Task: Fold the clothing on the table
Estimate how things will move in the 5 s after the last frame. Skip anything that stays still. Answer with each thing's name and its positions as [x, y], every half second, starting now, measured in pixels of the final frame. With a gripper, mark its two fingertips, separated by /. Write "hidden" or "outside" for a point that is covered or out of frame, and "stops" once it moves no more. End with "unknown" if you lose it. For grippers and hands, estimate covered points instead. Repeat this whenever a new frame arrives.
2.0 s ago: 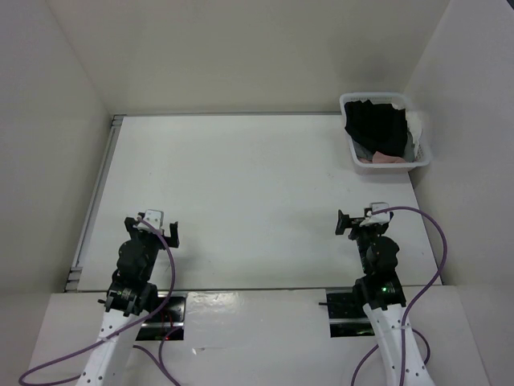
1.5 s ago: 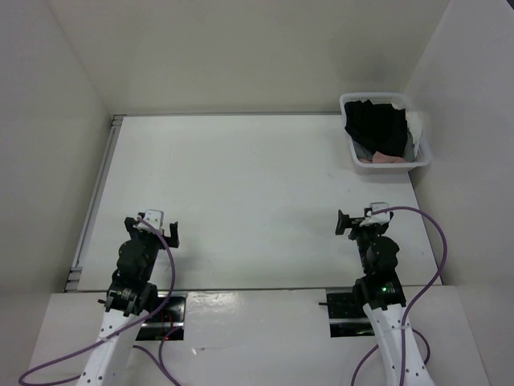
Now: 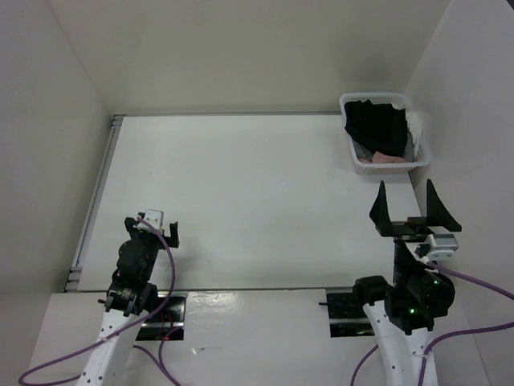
robot's left gripper: [148, 217]/[176, 221] [148, 217]/[176, 221] [152, 216]/[179, 223] [116, 189]/[152, 196] [53, 155]/[99, 152] [103, 175]/[139, 177] [132, 175]/[161, 176] [140, 170]/[167, 170] [147, 172]/[173, 173] stops
robot's right gripper: [385, 178]/[427, 177] [370, 183]/[413, 175] [376, 190]/[416, 181] [396, 175]/[442, 170] [386, 141]/[429, 134] [360, 143]/[390, 139] [351, 158]/[379, 155] [360, 139]/[389, 137] [355, 129]/[380, 131] [353, 120]/[376, 122] [351, 117]/[370, 118]

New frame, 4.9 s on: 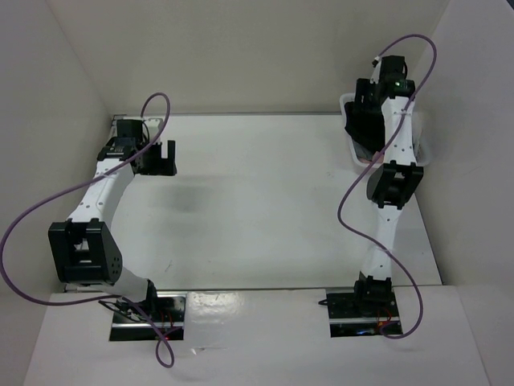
black garment: [374, 127] [374, 127] [374, 127] [374, 127] [374, 127] [374, 127] [363, 111] [349, 153] [315, 123] [299, 191] [221, 197]
robot's left gripper: [150, 170]/[175, 171] [151, 170]/[177, 171] [152, 170]/[177, 171] [153, 170]/[178, 171] [153, 170]/[178, 171] [153, 171]/[178, 172] [147, 165]/[173, 167] [126, 165]/[157, 169] [120, 175]/[153, 178] [119, 183]/[152, 186] [121, 185]/[153, 188]
robot's right gripper: [353, 112]/[372, 114] [341, 125]/[359, 125] [347, 129]/[361, 129] [355, 128]/[365, 128] [362, 122]/[366, 122] [358, 125]/[358, 125] [349, 88]/[349, 88] [372, 74]/[372, 74] [339, 114]/[339, 114] [283, 155]/[283, 155] [209, 177]/[209, 177]

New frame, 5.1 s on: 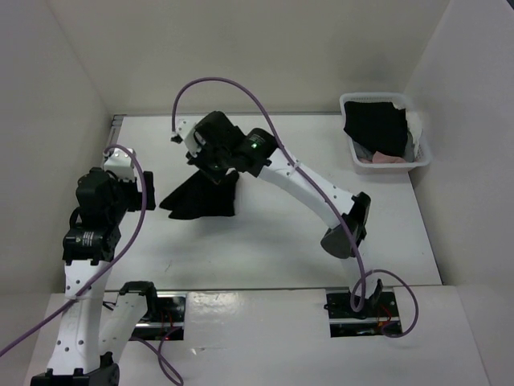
black garment: [205, 195] [203, 224] [203, 231] stops
robot's left gripper: [120, 185]/[153, 187] [120, 183]/[153, 186] [118, 184]/[150, 185] [116, 192]/[146, 189] stops
robot's right gripper: [205, 175]/[205, 175] [265, 180]/[280, 165] [250, 183]/[265, 166] [241, 247]/[246, 223] [231, 271]/[229, 246] [227, 278]/[224, 254] [226, 278]/[223, 261] [226, 271]/[226, 271] [220, 225]/[222, 218] [223, 259]/[225, 234] [230, 270]/[228, 247]

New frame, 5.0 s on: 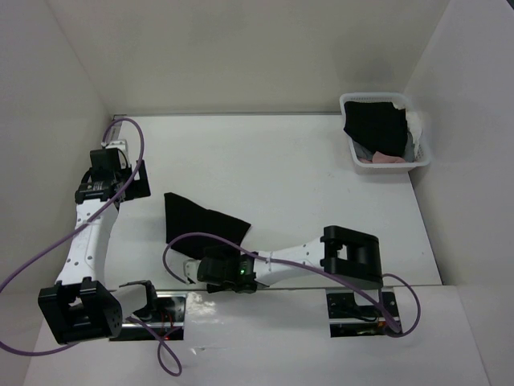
black garment: [203, 231] [203, 231] [203, 231] [218, 213] [240, 191] [248, 179] [249, 211] [242, 232] [236, 226] [242, 205] [252, 188]
robot's left gripper: [114, 194]/[144, 189] [114, 194]/[144, 189] [114, 194]/[144, 189] [115, 193]/[144, 188] [116, 191]/[146, 187] [115, 189]/[145, 185] [114, 186]/[145, 182] [115, 185]/[146, 182] stops
robot's right gripper: [230, 270]/[228, 247] [226, 268]/[225, 248] [226, 257]/[226, 257] [234, 176]/[234, 176] [260, 151]/[260, 151] [255, 141]/[255, 141] [246, 173]/[246, 173] [238, 188]/[238, 188] [231, 183]/[231, 183] [257, 152]/[257, 152] [272, 140]/[272, 140]

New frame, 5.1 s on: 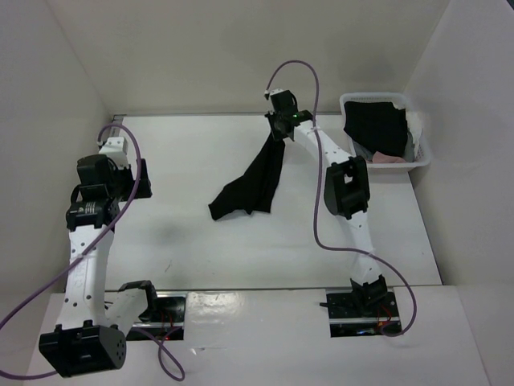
black garment: [254, 183] [255, 179] [255, 179] [255, 179] [255, 179] [255, 179] [255, 179] [255, 179] [255, 179] [253, 178] [245, 175]
robot's right gripper: [278, 135]/[278, 135] [276, 141]/[293, 136] [262, 193]/[272, 178] [278, 191]/[286, 180] [258, 198]/[265, 187] [257, 200]/[263, 188] [263, 193]/[270, 183] [262, 196]/[269, 185] [264, 198]/[267, 191] [263, 189]/[263, 189] [245, 149]/[245, 149]

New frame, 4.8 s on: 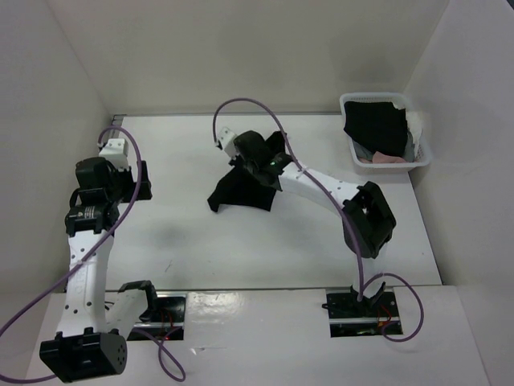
black garment: [250, 177] [238, 171] [235, 170] stops
robot's left gripper: [119, 184]/[149, 183] [117, 185]/[148, 183] [118, 186]/[148, 185] [137, 188]/[164, 190] [175, 202]/[196, 207] [176, 205]/[190, 206] [189, 206]/[201, 205] [196, 203]/[197, 203] [195, 204]/[195, 204] [195, 204]/[195, 204] [190, 186]/[190, 186]
robot's right gripper: [250, 161]/[250, 161] [219, 132]/[219, 132] [208, 145]/[218, 133] [220, 130]/[239, 113] [278, 173]/[298, 156] [280, 189]/[299, 172] [275, 194]/[294, 180] [265, 199]/[282, 186] [258, 209]/[272, 197] [263, 206]/[265, 203] [265, 192]/[265, 192]

